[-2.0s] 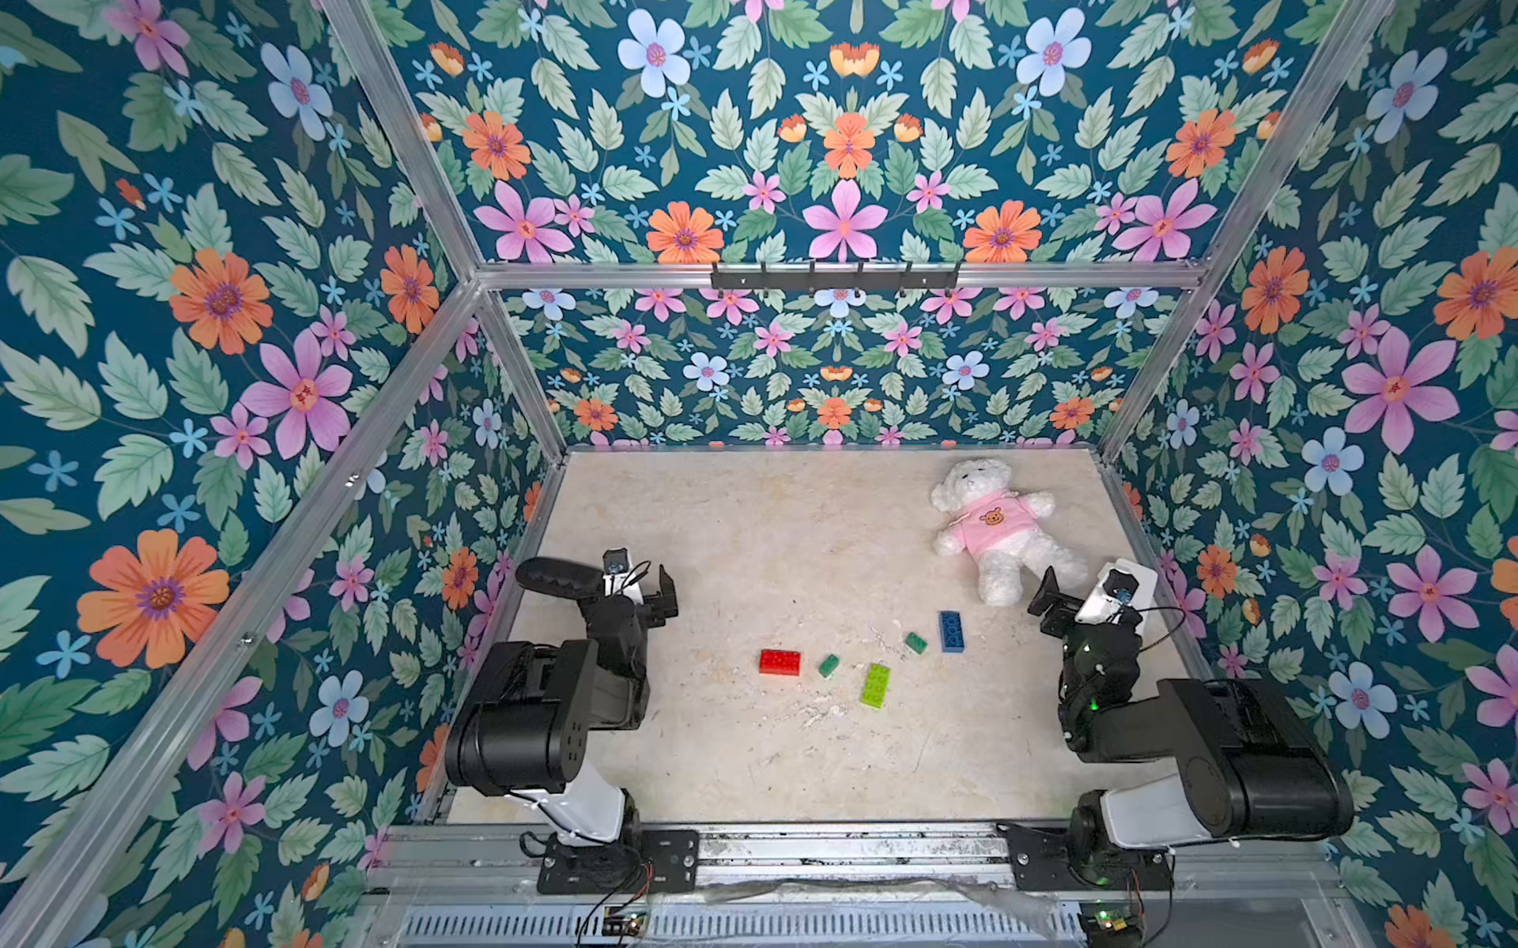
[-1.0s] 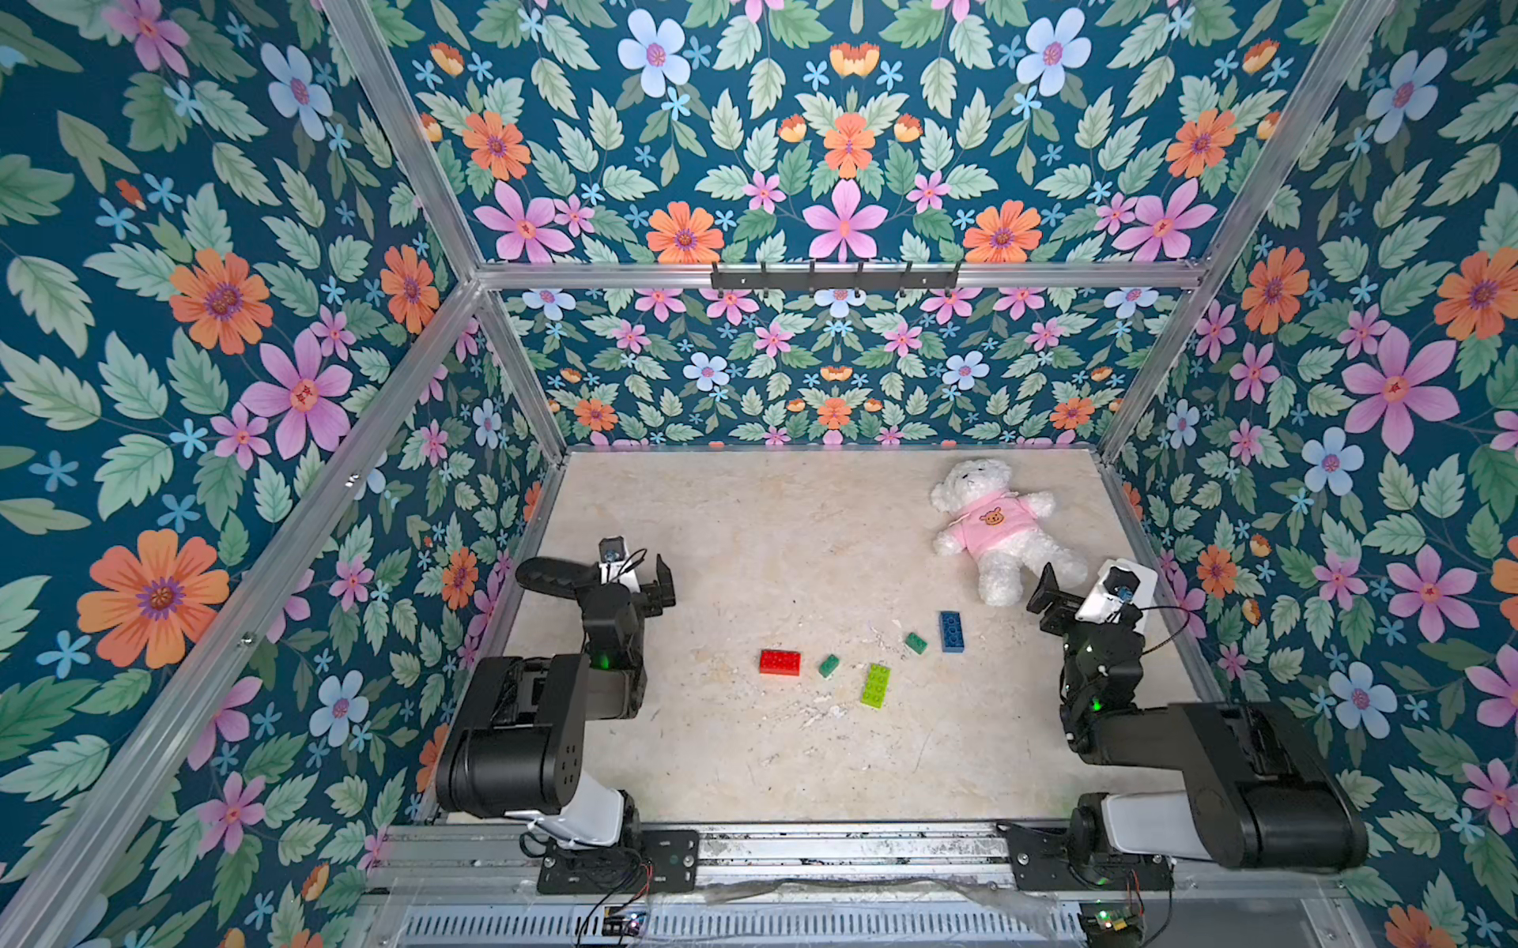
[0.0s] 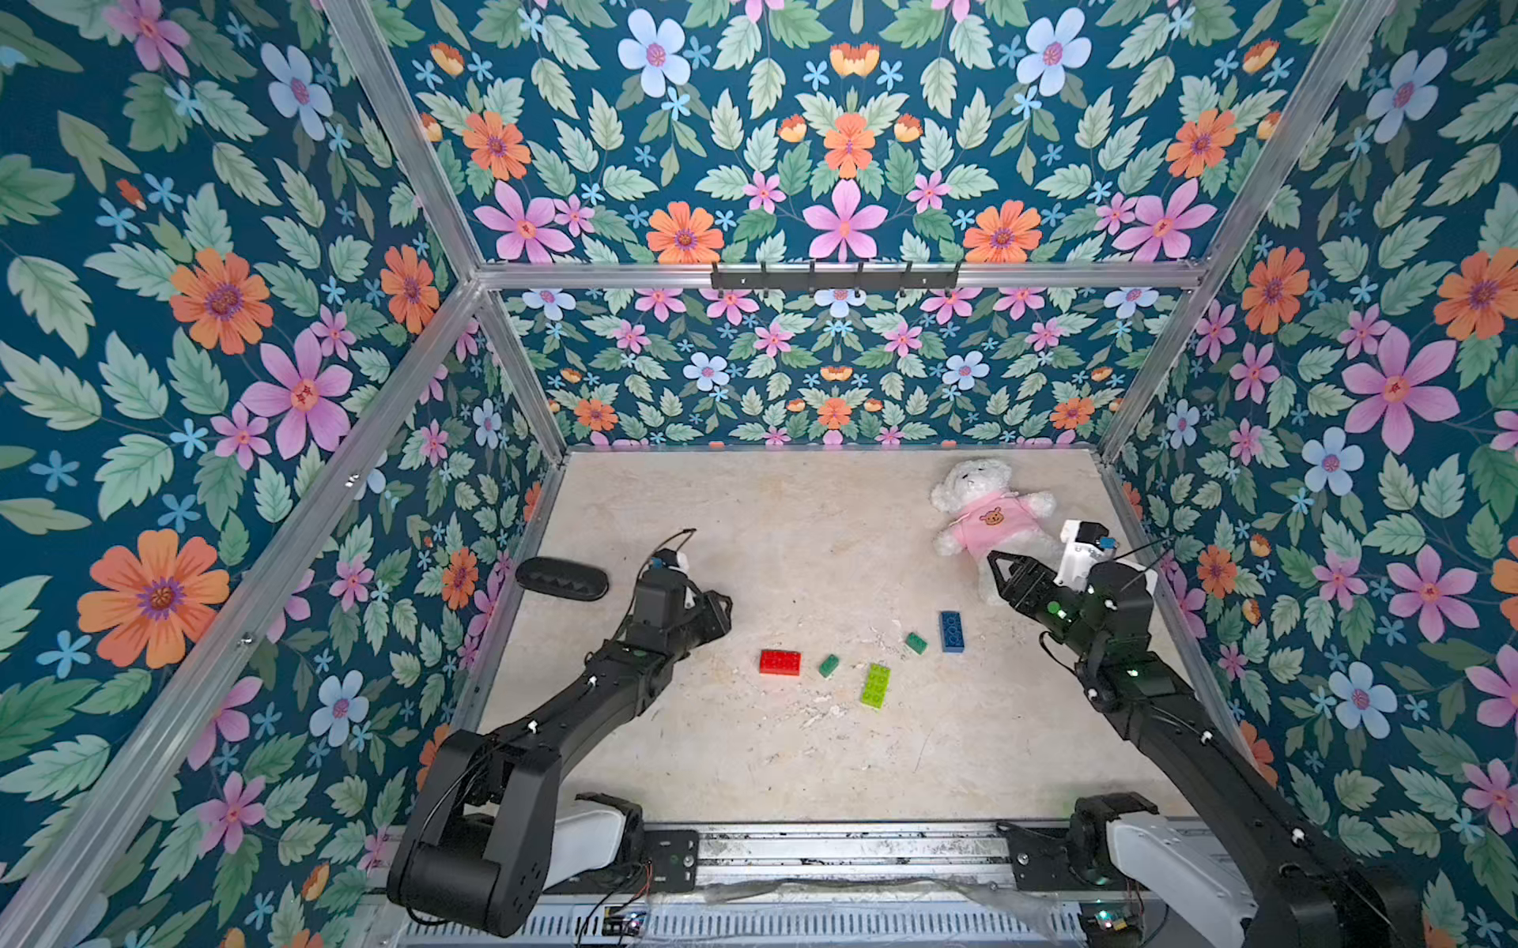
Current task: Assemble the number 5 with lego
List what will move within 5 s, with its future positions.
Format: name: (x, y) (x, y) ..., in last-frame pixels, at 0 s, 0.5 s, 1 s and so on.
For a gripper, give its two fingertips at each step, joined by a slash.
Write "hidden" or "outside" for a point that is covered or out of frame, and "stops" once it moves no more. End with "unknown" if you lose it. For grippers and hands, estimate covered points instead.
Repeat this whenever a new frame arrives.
left gripper: (728, 600)/(709, 592) (749, 664)/(742, 644) (759, 697)/(756, 673) (755, 697)/(753, 671) (756, 697)/(755, 671) (757, 697)/(757, 671) (757, 697)/(757, 671) (757, 697)/(757, 671) (766, 697)/(770, 673) (776, 684)/(773, 660) (759, 690)/(754, 662)
right gripper: (1001, 595)/(991, 555) (938, 638)/(920, 606) (884, 665)/(868, 642) (845, 677)/(833, 655) (833, 678)/(821, 657) (832, 679)/(818, 657) (831, 682)/(815, 658) (830, 683)/(813, 659) (838, 677)/(821, 653) (838, 674)/(819, 650) (814, 662)/(797, 638)

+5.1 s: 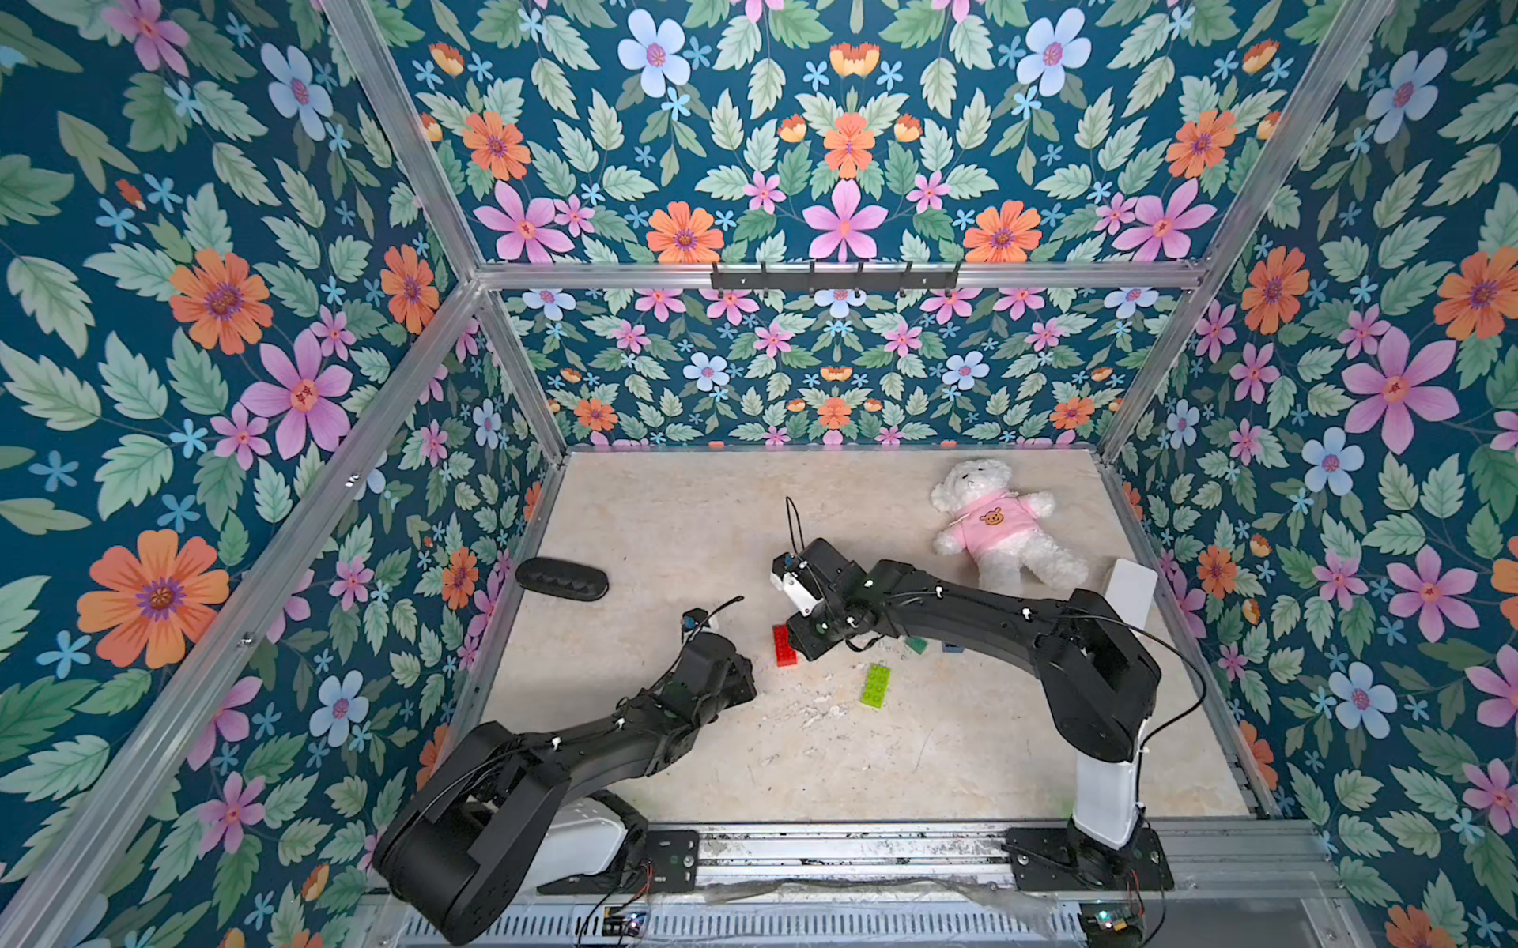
left gripper: (754, 692)/(750, 664) (740, 702)/(738, 673) (740, 702)/(738, 673) (740, 702)/(738, 673) (739, 702)/(737, 673) (738, 704)/(735, 673) (738, 704)/(735, 673) (740, 704)/(738, 673) (742, 699)/(738, 668) (762, 690)/(766, 664) (779, 688)/(789, 668)
right gripper: (809, 659)/(792, 635) (790, 664)/(776, 642) (788, 664)/(774, 642) (784, 665)/(771, 642) (779, 667)/(766, 644) (773, 668)/(761, 647) (773, 668)/(761, 647) (795, 675)/(778, 652) (813, 675)/(797, 652) (845, 664)/(830, 638) (863, 675)/(849, 651)

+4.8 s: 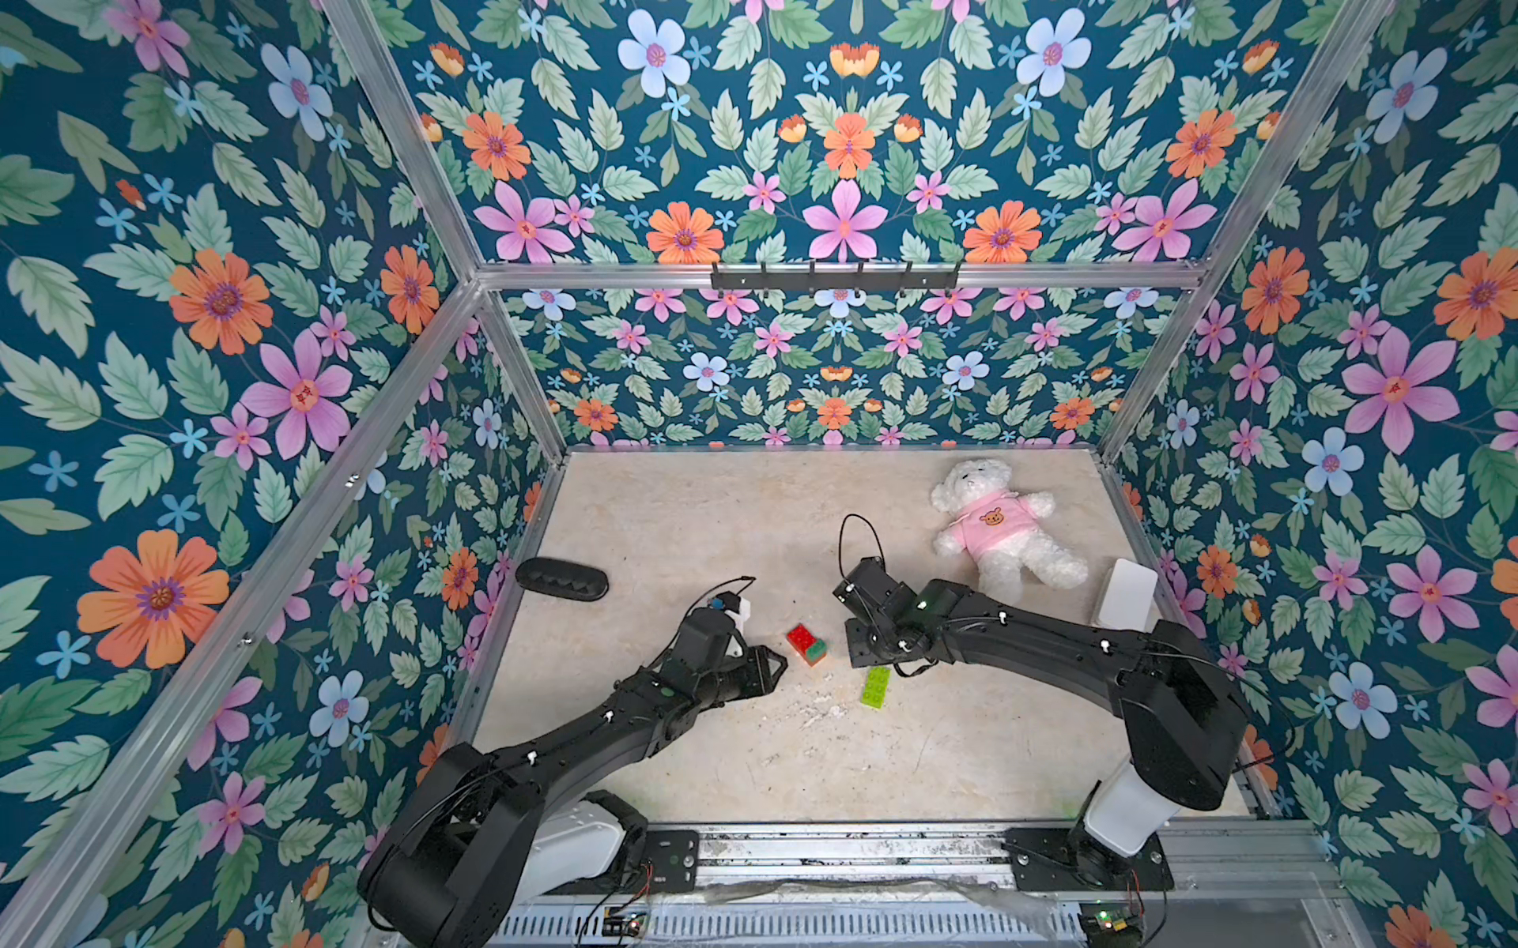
lime green lego brick: (875, 685) (875, 685) (875, 685) hidden hidden (847, 626) (833, 618) (822, 615) (813, 614) hidden hidden
left gripper: (776, 680)/(785, 659) (784, 701)/(795, 681) (788, 713)/(802, 694) (786, 715)/(798, 696) (783, 714)/(793, 695) (787, 700)/(794, 679) (789, 680)/(793, 658) (790, 664)/(792, 641) (785, 657)/(787, 633) (767, 679)/(770, 655) (764, 685)/(768, 660)
right gripper: (856, 666)/(847, 638) (873, 688)/(853, 672) (882, 702)/(856, 692) (881, 702)/(856, 696) (876, 698)/(852, 691) (860, 664)/(842, 648) (849, 651)/(832, 632) (838, 647)/(822, 627) (829, 645)/(812, 623) (819, 646)/(802, 625) (811, 650)/(794, 634)

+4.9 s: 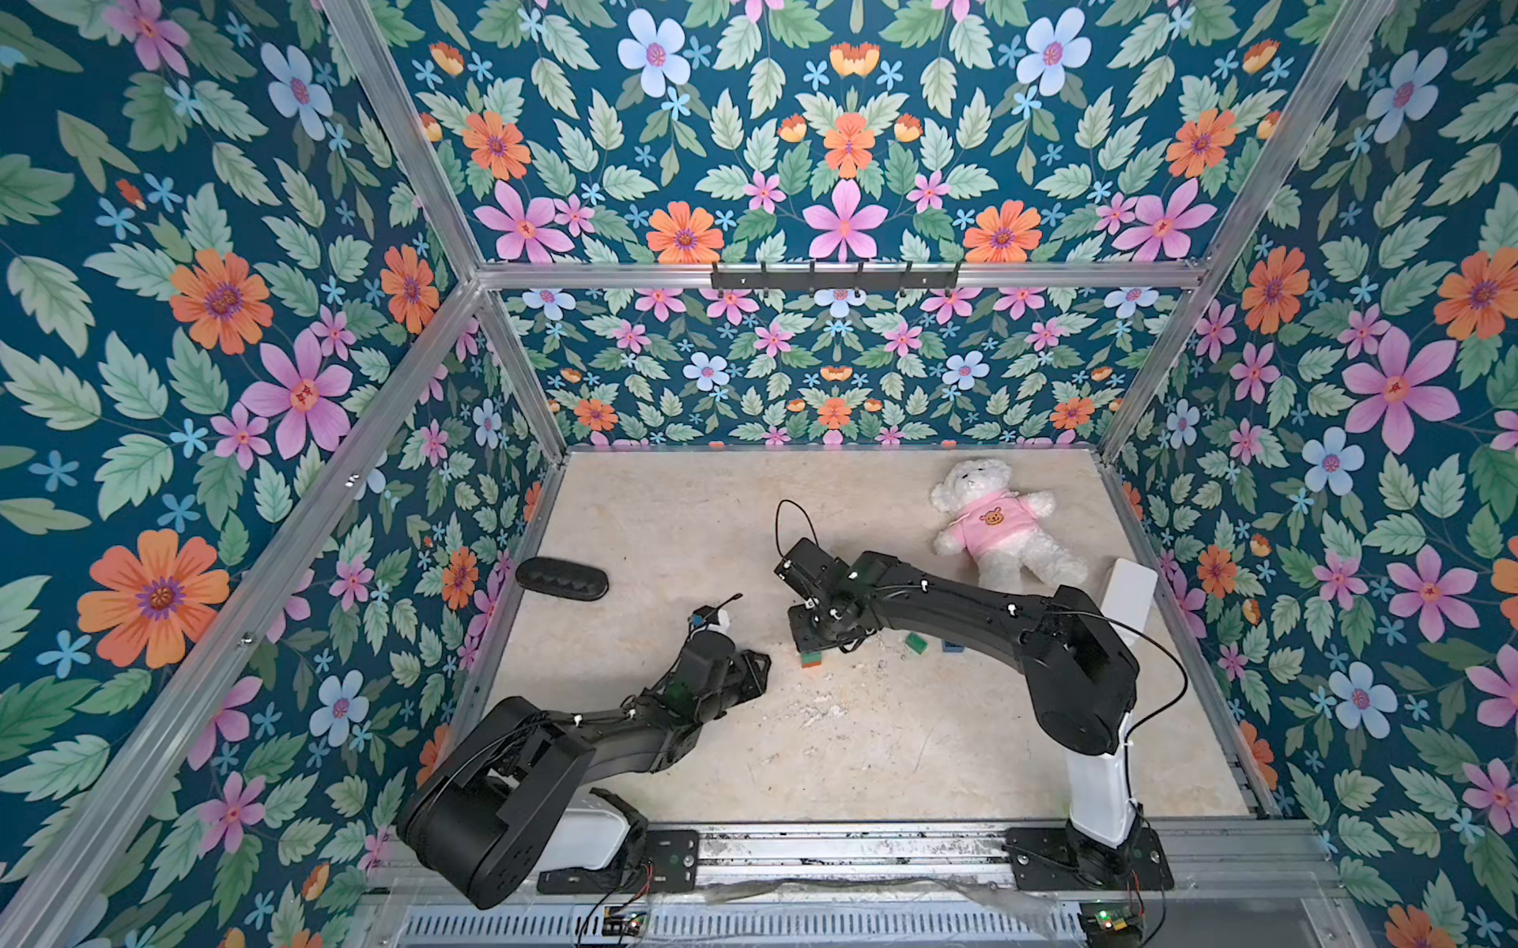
right gripper: (811, 649)/(795, 633) (808, 653)/(790, 638) (809, 654)/(790, 643) (817, 656)/(798, 646) (823, 659)/(806, 649) (830, 664)/(813, 654) stops

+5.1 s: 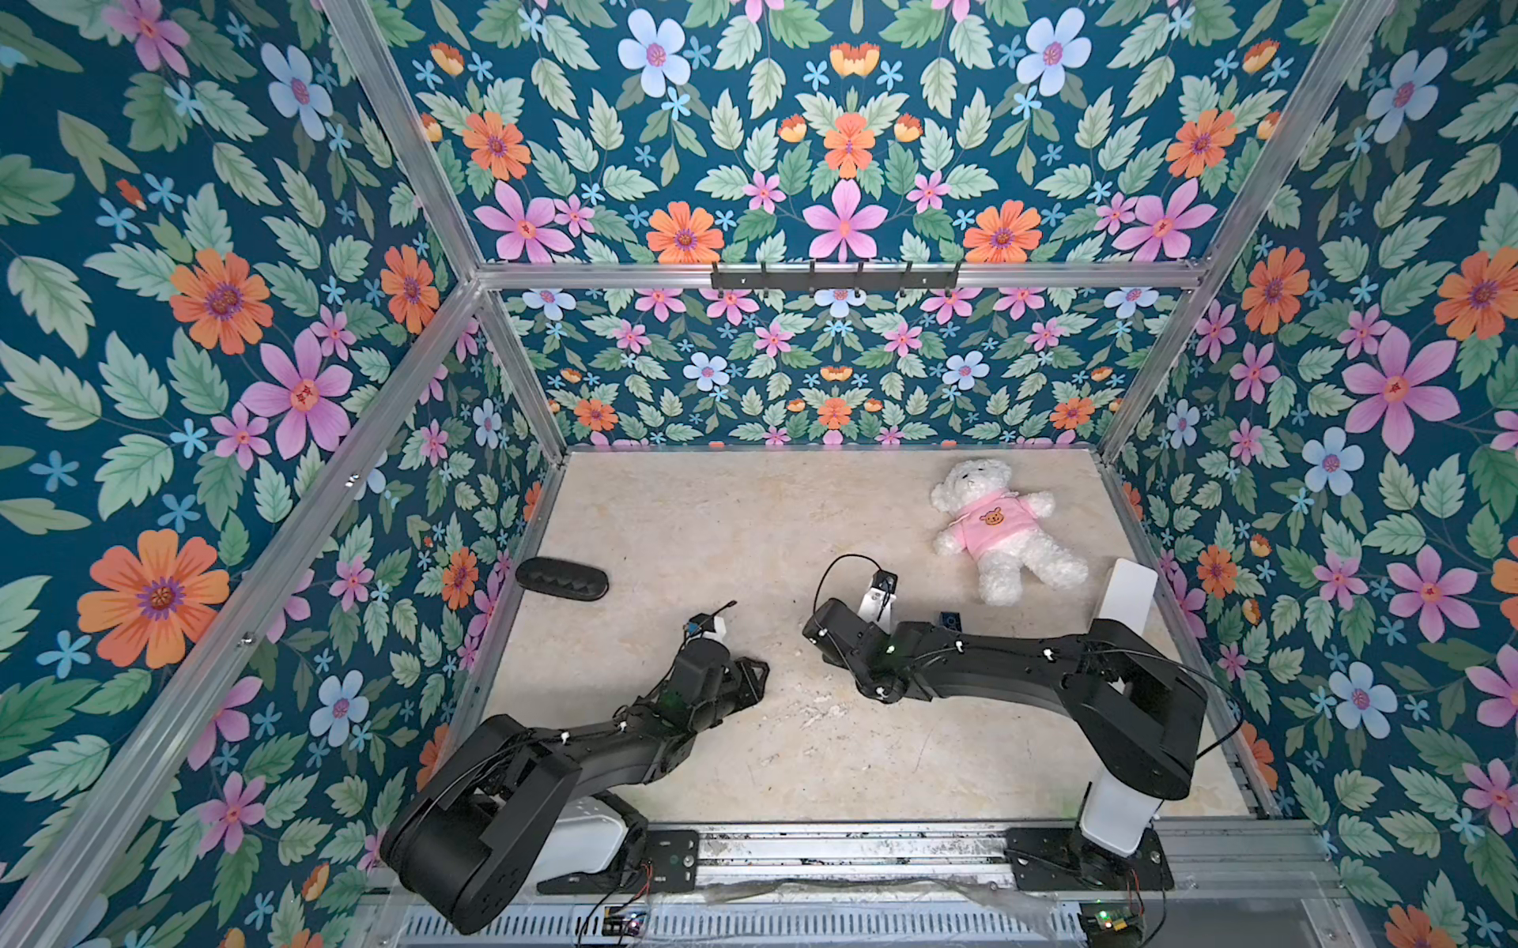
lime green lego brick: hidden (837, 614) (816, 628) (807, 632) (804, 633) (802, 633) hidden hidden hidden hidden hidden
left gripper: (761, 690)/(768, 666) (759, 645)/(771, 616) (788, 630)/(804, 611) (794, 630)/(809, 611) (792, 633)/(806, 614) (792, 633)/(806, 614) (784, 646)/(798, 624) (775, 659)/(789, 633) (768, 672)/(780, 646) stops
right gripper: (837, 664)/(823, 652) (851, 645)/(837, 623) (828, 656)/(821, 633) (817, 656)/(823, 635) (804, 661)/(813, 638) (802, 659)/(811, 635) (820, 663)/(818, 646) (838, 667)/(824, 657) (846, 663)/(829, 654) stops

